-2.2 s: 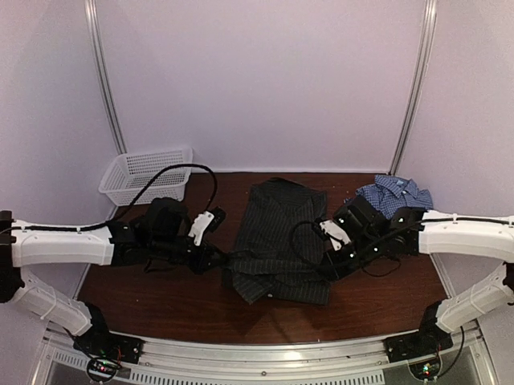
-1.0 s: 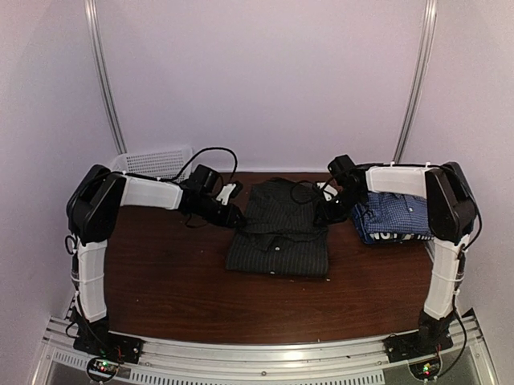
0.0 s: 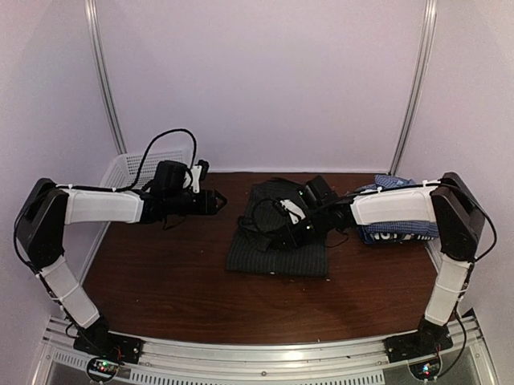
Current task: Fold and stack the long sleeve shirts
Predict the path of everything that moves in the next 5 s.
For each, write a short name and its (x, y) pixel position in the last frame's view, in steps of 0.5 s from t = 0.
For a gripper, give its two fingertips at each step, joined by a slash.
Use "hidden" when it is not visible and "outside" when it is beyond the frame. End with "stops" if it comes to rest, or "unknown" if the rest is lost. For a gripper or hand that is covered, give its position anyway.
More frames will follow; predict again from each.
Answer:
dark pinstriped shirt: (280, 231) (280, 231) (280, 231) (280, 231) (280, 231) (280, 231) (281, 231) (281, 232) (280, 237) (279, 247) (279, 249)
left gripper: (226, 203)/(226, 199) (219, 211)/(219, 207) (211, 215)/(212, 211) (207, 214)/(208, 211) (207, 214)/(208, 210) (214, 225)/(215, 221) (230, 243)/(231, 239) (246, 260)/(248, 257) (251, 277)/(253, 273) (246, 291)/(248, 287) (241, 289)/(243, 284)
right gripper: (271, 245)/(268, 241) (267, 233)/(265, 229) (279, 223)/(278, 218) (290, 229)/(288, 224) (286, 236)/(284, 232) (289, 226)/(287, 222) (295, 243)/(293, 239) (301, 261)/(299, 257) (307, 274)/(306, 270) (314, 284)/(313, 280) (313, 293)/(312, 289)

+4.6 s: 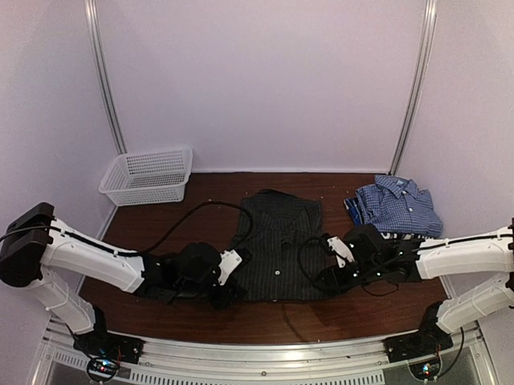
dark pinstriped shirt: (279, 249) (279, 249) (279, 249) (279, 252) (282, 260) (284, 263) (288, 262) (291, 260) (287, 265) (282, 272) (271, 284)
left gripper: (245, 295)/(247, 291) (239, 286)/(241, 281) (234, 278)/(236, 271) (239, 297)/(242, 293) (237, 315)/(240, 307) (239, 315)/(240, 309) (242, 304)/(244, 300) (245, 291)/(247, 287) (240, 293)/(242, 289) (235, 300)/(237, 296) (228, 302)/(230, 298)
right gripper: (316, 286)/(315, 282) (312, 296)/(310, 291) (308, 305)/(306, 301) (303, 310)/(302, 305) (310, 318)/(309, 313) (310, 318)/(309, 314) (310, 316)/(308, 312) (308, 316)/(306, 312) (307, 322)/(306, 318) (309, 329)/(308, 325) (303, 324)/(302, 320)

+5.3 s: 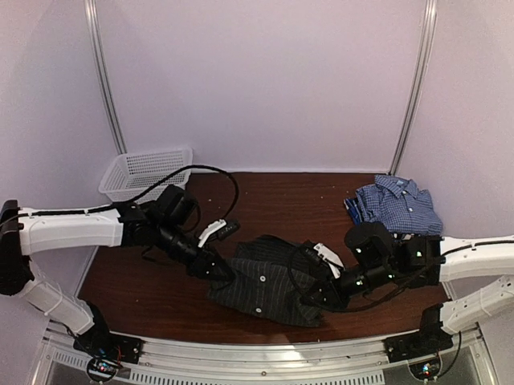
dark pinstriped shirt: (270, 282) (276, 276) (278, 273) (279, 273) (279, 273) (279, 272) (279, 272) (279, 272) (278, 276) (275, 290) (272, 301)
left gripper: (232, 280)/(234, 276) (249, 248)/(251, 245) (250, 238)/(251, 235) (250, 227)/(251, 224) (262, 239)/(264, 235) (254, 252)/(256, 248) (244, 263)/(246, 259) (238, 265)/(239, 261) (231, 269)/(232, 265) (230, 277)/(232, 273) (234, 288)/(236, 284)
right gripper: (303, 302)/(301, 298) (310, 273)/(309, 270) (323, 263)/(323, 260) (331, 249)/(330, 246) (312, 247)/(311, 243) (318, 246)/(309, 239) (324, 244)/(308, 234) (304, 240)/(288, 235) (287, 252)/(282, 248) (286, 265)/(283, 260) (286, 277)/(282, 273)

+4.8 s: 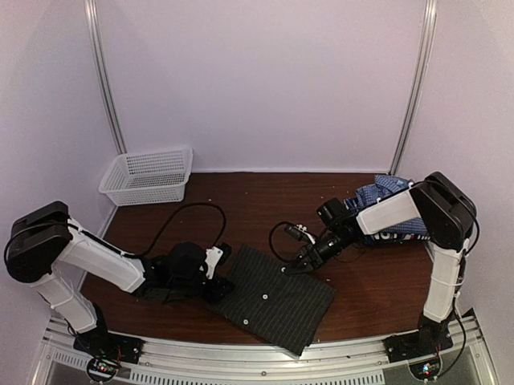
dark pinstriped shirt: (273, 298) (272, 302) (291, 277) (349, 228) (328, 239) (291, 263) (289, 261) (288, 262) (272, 271) (255, 278) (254, 279)
left gripper: (233, 289)/(234, 285) (234, 286)/(236, 281) (219, 278)/(223, 267) (214, 272)/(219, 254) (206, 270)/(210, 249) (187, 267)/(189, 244) (191, 271)/(193, 249) (198, 276)/(200, 255) (208, 281)/(211, 261) (212, 280)/(214, 266) (215, 287)/(217, 276)
right gripper: (287, 274)/(284, 269) (286, 280)/(283, 276) (304, 258)/(301, 255) (346, 206)/(343, 202) (300, 231)/(297, 227) (242, 279)/(235, 274) (272, 257)/(266, 250) (296, 258)/(291, 251) (290, 289)/(285, 283) (264, 271)/(258, 263) (273, 250)/(268, 244)

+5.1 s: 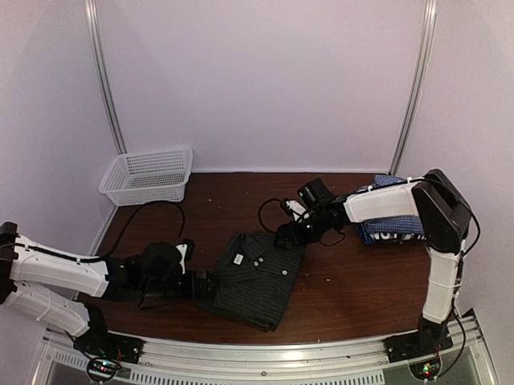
dark pinstriped shirt: (254, 279) (255, 285) (246, 279) (245, 278) (245, 278) (245, 278) (245, 278) (245, 278) (245, 278) (247, 279) (272, 263)
stack of folded blue shirts: (394, 211) (394, 211) (394, 211) (394, 211) (394, 211) (383, 212) (362, 218) stops
left gripper: (216, 290)/(218, 279) (221, 283)/(223, 273) (215, 264)/(217, 252) (206, 249)/(210, 230) (198, 249)/(201, 228) (197, 252)/(201, 232) (198, 267)/(202, 250) (202, 280)/(204, 271) (206, 281)/(207, 276) (212, 280)/(212, 276) (209, 276)/(210, 272)
right gripper: (277, 246)/(274, 241) (287, 272)/(284, 268) (287, 291)/(284, 286) (354, 210)/(352, 197) (384, 204)/(385, 192) (372, 212)/(374, 201) (354, 213)/(354, 202) (310, 227)/(309, 217) (282, 264)/(280, 258) (271, 268)/(271, 265) (295, 250)/(294, 247)

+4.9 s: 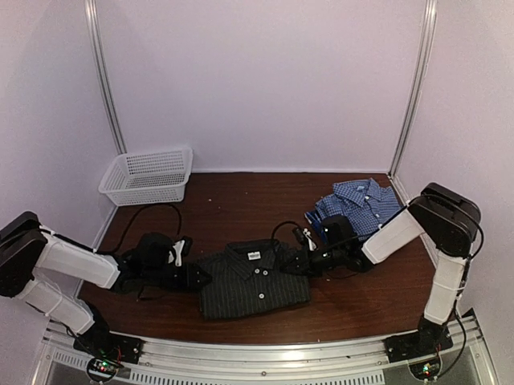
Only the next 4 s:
dark pinstriped shirt: (254, 280) (326, 212) (356, 208) (371, 204) stops
left gripper: (210, 281)/(211, 277) (205, 262)/(206, 258) (213, 264)/(214, 260) (219, 266)/(219, 262) (220, 265)/(221, 262) (215, 259)/(216, 254) (202, 232)/(204, 224) (184, 201)/(186, 179) (164, 202)/(164, 180)
right gripper: (281, 270)/(280, 267) (335, 191)/(334, 188) (374, 190)/(373, 186) (395, 189)/(393, 185) (394, 188)/(393, 182) (397, 178)/(397, 165) (381, 176)/(382, 164) (396, 180)/(391, 164) (399, 187)/(393, 171)

